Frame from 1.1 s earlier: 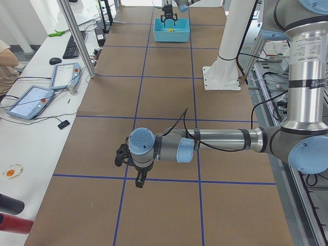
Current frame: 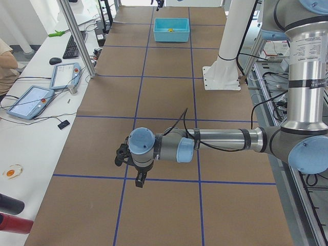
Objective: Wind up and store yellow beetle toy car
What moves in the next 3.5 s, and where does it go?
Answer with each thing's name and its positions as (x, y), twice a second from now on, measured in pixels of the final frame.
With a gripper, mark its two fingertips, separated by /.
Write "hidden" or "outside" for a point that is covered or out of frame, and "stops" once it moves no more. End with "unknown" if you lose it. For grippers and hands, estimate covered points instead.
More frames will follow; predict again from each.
robot's right gripper: (158, 13)/(153, 7) (158, 6)/(157, 1) (164, 5)/(165, 2) (165, 7)/(167, 4) stops

